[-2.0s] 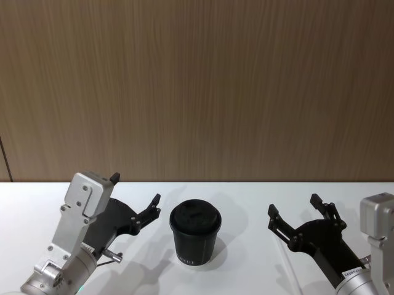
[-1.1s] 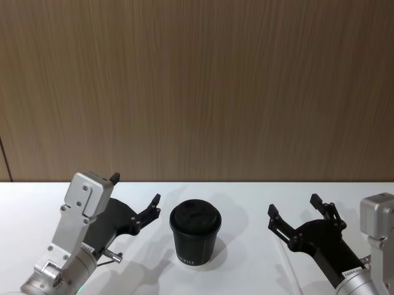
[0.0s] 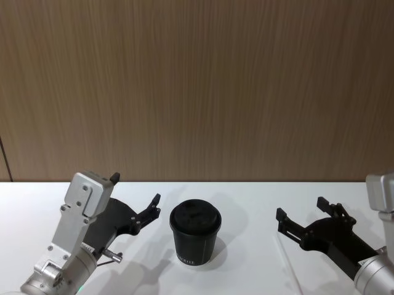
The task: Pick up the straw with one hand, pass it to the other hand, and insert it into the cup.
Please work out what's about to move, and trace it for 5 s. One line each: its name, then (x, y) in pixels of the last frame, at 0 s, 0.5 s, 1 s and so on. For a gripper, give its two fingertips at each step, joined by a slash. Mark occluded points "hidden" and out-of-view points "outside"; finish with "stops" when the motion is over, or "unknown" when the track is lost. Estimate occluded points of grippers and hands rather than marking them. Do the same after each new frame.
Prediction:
white straw: (289, 266) (289, 266) (289, 266) (289, 266) (289, 266) (289, 266) (289, 266) (290, 266) (289, 266) (293, 259) (298, 229)
robot's right gripper: (280, 211)/(320, 199) (286, 237)/(324, 226) (290, 264)/(329, 254) (290, 281)/(328, 269) (286, 292)/(324, 278) (286, 294)/(324, 280) outside/(321, 284) outside/(315, 290) outside (312, 290)/(313, 290) (315, 257)/(316, 256)

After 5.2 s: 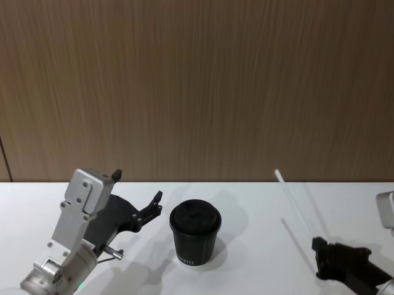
white straw: (299, 212) (280, 178) (262, 143) (242, 139) (230, 139) (226, 137) (224, 137) (220, 142) (214, 148) (209, 153) (207, 153)
robot's left gripper: (120, 170)/(159, 192) (130, 152)/(169, 176) (140, 141)/(179, 170) (149, 137)/(188, 165) (155, 135)/(195, 158) (159, 133)/(195, 147) (168, 138)/(200, 147) (178, 140)/(207, 148) (182, 136)/(209, 143) (185, 132)/(210, 137) (188, 131)/(213, 135)
robot's right gripper: (316, 239)/(317, 238) (305, 197)/(306, 197) (279, 178)/(280, 178) (261, 176)/(262, 176) (250, 178)/(251, 177) (246, 177)/(247, 177) (244, 178)/(246, 177) (240, 181)/(241, 181) (234, 190)/(235, 189) (232, 193)/(233, 193) (231, 193)/(232, 192)

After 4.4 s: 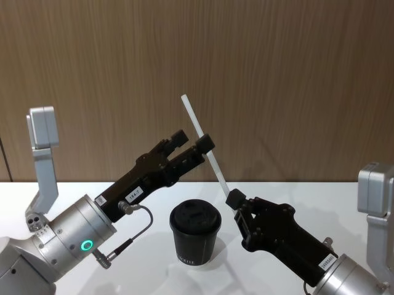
white straw: (209, 153) (208, 153) (206, 153) (205, 152) (207, 152) (207, 151) (207, 152) (207, 151) (185, 146) (162, 141) (162, 137)
robot's left gripper: (184, 132)/(209, 138) (188, 131)/(212, 135) (191, 129)/(215, 133) (196, 126)/(217, 130) (202, 126)/(212, 127) (204, 129)/(206, 129) (205, 131)/(206, 131) (205, 131)/(206, 131) (187, 129)/(188, 129) (156, 114)/(157, 114) (146, 104)/(147, 104)
robot's right gripper: (232, 193)/(233, 193) (232, 193)/(233, 192) (230, 193)/(231, 193) (228, 194)/(229, 194) (229, 194)/(230, 193) (236, 190)/(237, 189) (238, 189)/(239, 188) (226, 190)/(241, 181) (213, 196)/(245, 176) (209, 201)/(244, 179) (210, 209)/(245, 185)

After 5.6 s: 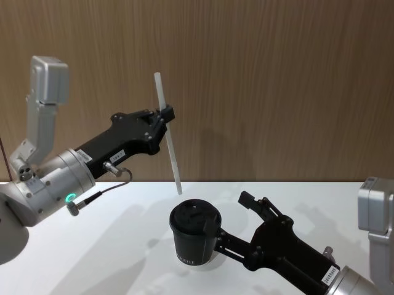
white straw: (168, 133) (177, 138) (182, 142) (185, 145) (187, 149) (189, 152) (189, 155) (191, 168) (194, 185) (194, 188) (193, 191)
robot's left gripper: (170, 108)/(171, 109) (181, 113)/(182, 114) (188, 117)/(189, 118) (190, 119)/(192, 120) (191, 123)/(193, 124) (193, 128)/(194, 129) (193, 131)/(195, 132) (192, 135)/(196, 138) (184, 133)/(203, 144) (175, 128)/(209, 147) (165, 135)/(201, 156)
robot's right gripper: (208, 221)/(242, 195) (205, 231)/(238, 203) (204, 237)/(237, 210) (205, 240)/(237, 212) stops

